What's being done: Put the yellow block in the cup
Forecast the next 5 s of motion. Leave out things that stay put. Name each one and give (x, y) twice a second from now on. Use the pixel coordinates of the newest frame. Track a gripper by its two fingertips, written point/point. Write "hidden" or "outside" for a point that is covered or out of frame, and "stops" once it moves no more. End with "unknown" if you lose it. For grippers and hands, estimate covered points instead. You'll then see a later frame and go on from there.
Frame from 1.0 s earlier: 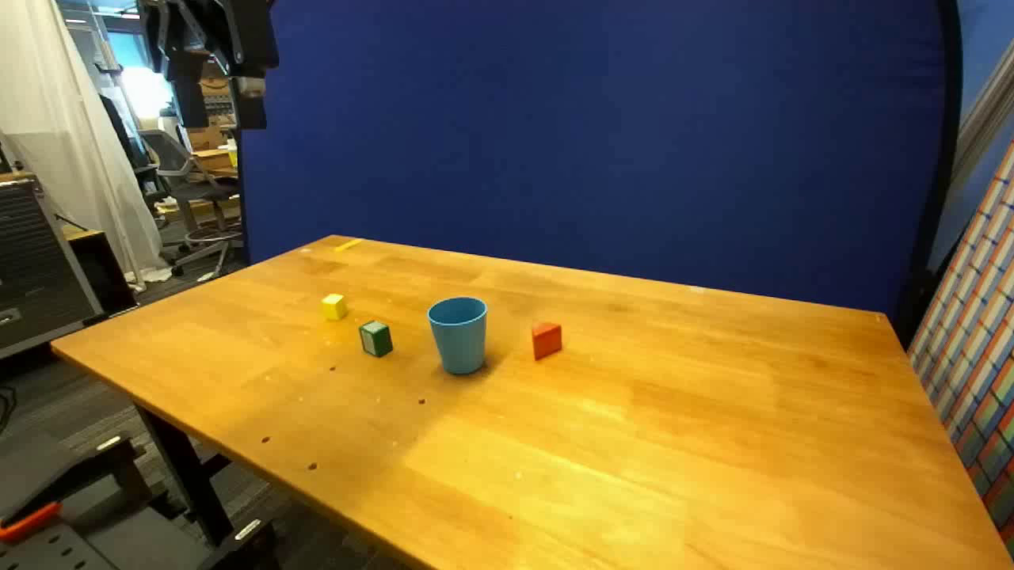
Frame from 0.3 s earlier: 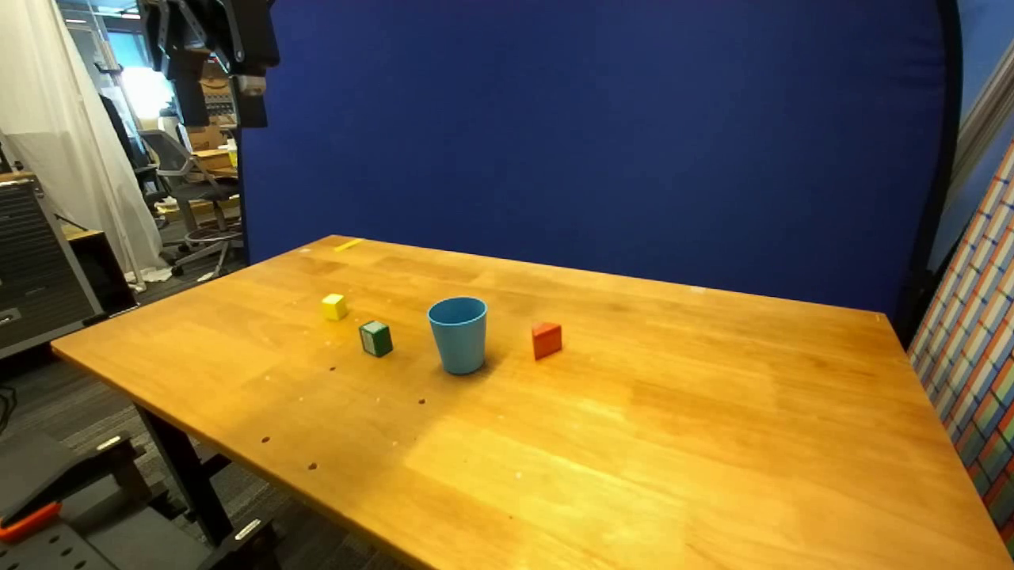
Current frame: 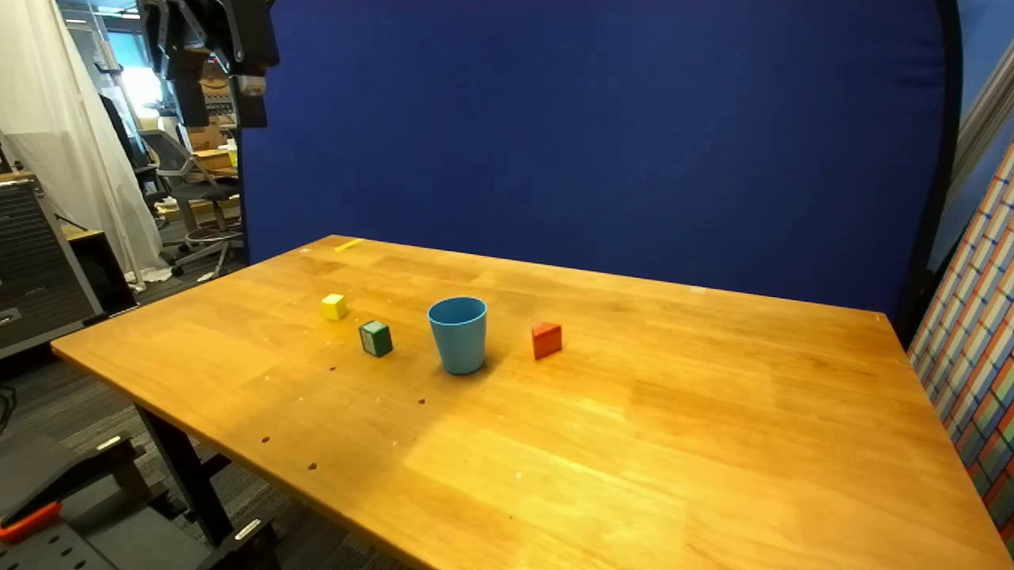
yellow block: (334, 307) (334, 307) (334, 307) (334, 307) (334, 307) (340, 304) (378, 268) (437, 201) (474, 235) (458, 290) (436, 301)
gripper: (254, 126)/(200, 127) (254, 192)/(201, 183) (255, 292)/(203, 284) (305, 323)/(258, 322) (342, 320)/(299, 321) (350, 317)/(329, 319) (393, 279)/(377, 283) (459, 198)/(446, 206) (507, 245)/(494, 250) (472, 310)/(462, 310) (447, 317)/(436, 315)

